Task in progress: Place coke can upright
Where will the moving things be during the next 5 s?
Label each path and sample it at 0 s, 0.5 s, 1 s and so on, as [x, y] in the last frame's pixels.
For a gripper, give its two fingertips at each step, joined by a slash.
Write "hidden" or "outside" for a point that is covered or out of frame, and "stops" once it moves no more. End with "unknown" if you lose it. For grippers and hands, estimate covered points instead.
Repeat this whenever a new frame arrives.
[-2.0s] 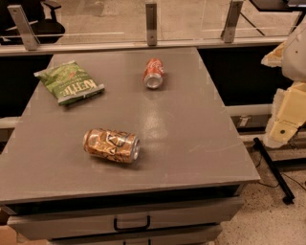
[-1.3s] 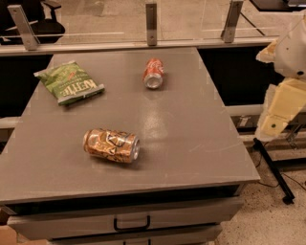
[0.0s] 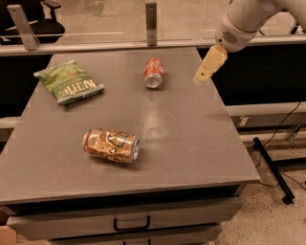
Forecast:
red coke can: [153, 73] [153, 73] [153, 73] [153, 73] [153, 73] [153, 73] [153, 73] [153, 74] [151, 75] [153, 72] [159, 62]
robot gripper with yellow fingers: [197, 83]/[225, 33] [180, 68]/[216, 28] [163, 51]/[208, 24] [152, 50]/[204, 36] [137, 54]/[191, 46] [125, 61]/[180, 55] [120, 72]/[175, 66] [129, 79]/[170, 75] [136, 80]/[166, 76] [141, 75]/[164, 71] [145, 62]/[168, 57]

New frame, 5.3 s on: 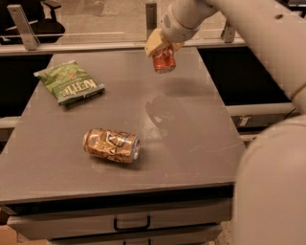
red coke can: [163, 56] [164, 53] [164, 50] [164, 51] [164, 52] [165, 51] [164, 52] [163, 62] [164, 71] [165, 78] [166, 80]
robot gripper with yellow fingers: [148, 54]/[171, 48] [148, 50]/[167, 44] [149, 45]/[164, 40] [149, 46]/[162, 40] [150, 48]/[161, 40] [151, 48]/[162, 39] [151, 49]/[161, 40] [150, 59]/[160, 49] [151, 70]/[160, 57] [153, 78]/[162, 64] [153, 80]/[163, 65]

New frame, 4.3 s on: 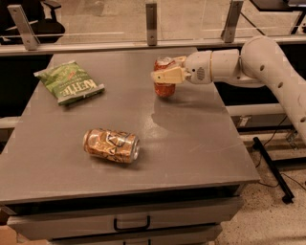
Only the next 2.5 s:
robot gripper with yellow fingers: [153, 77]/[162, 63] [153, 79]/[162, 65] [157, 82]/[168, 62] [163, 85]/[177, 57] [175, 75]/[192, 46] [191, 59]/[209, 31]

